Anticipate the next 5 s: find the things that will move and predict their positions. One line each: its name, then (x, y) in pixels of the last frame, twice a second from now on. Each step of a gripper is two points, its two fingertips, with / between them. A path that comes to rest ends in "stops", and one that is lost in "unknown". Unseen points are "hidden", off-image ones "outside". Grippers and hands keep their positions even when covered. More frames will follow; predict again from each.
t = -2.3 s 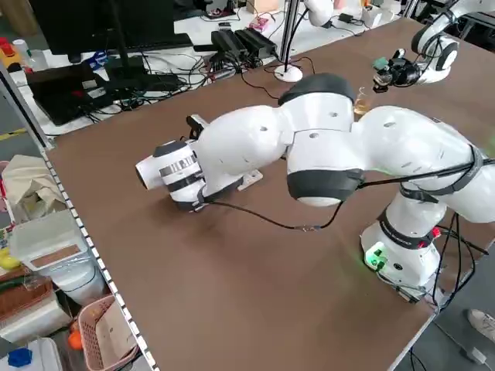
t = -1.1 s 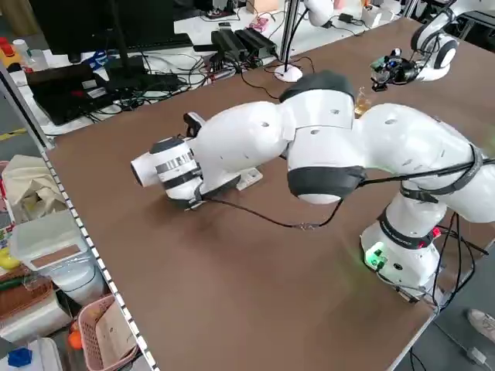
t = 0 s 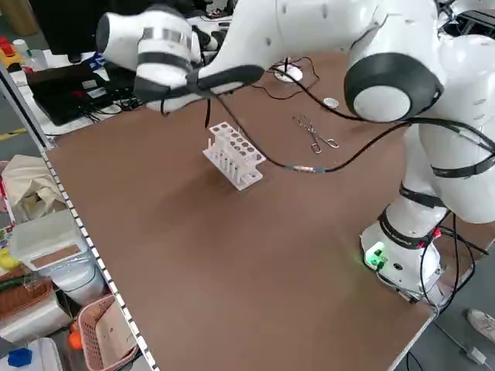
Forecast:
small clear glass beaker: hidden (378, 80) (378, 79) (378, 77) (378, 73) (379, 69) (380, 62) (382, 55) (392, 51) (409, 49) (426, 47)
left gripper: (244, 73)/(227, 59) (259, 61)/(240, 47) (270, 39)/(250, 28) (277, 17)/(256, 8) outside outside outside outside outside outside outside
right gripper: (374, 73)/(376, 88) (374, 72)/(376, 88) (374, 71)/(377, 88) (374, 70)/(377, 87) (374, 66)/(376, 83) (374, 62)/(375, 80) (375, 56)/(377, 73) (377, 50)/(378, 66) (387, 47)/(391, 60) (402, 48)/(412, 56) (418, 48)/(433, 53)

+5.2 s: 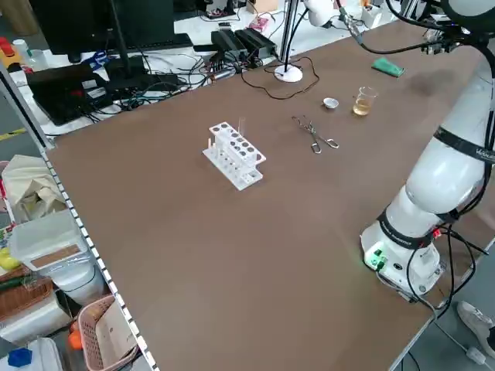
small clear glass beaker: (433, 46) (435, 51) (436, 56) (436, 63) (437, 70) (437, 75) stops
right gripper: (424, 48)/(441, 51) (424, 52)/(442, 56) (424, 56)/(444, 61) (425, 63)/(444, 68) (426, 71)/(445, 75) (426, 75)/(445, 80) (426, 75)/(445, 81) (426, 76)/(445, 82) (426, 76)/(446, 83) (427, 73)/(448, 81) (429, 68)/(451, 76)

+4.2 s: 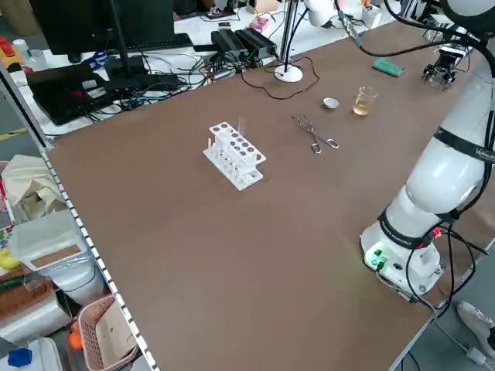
right gripper: (425, 76)/(446, 84) (428, 71)/(449, 79) (430, 66)/(452, 74) (432, 62)/(456, 69) outside outside outside outside outside outside outside

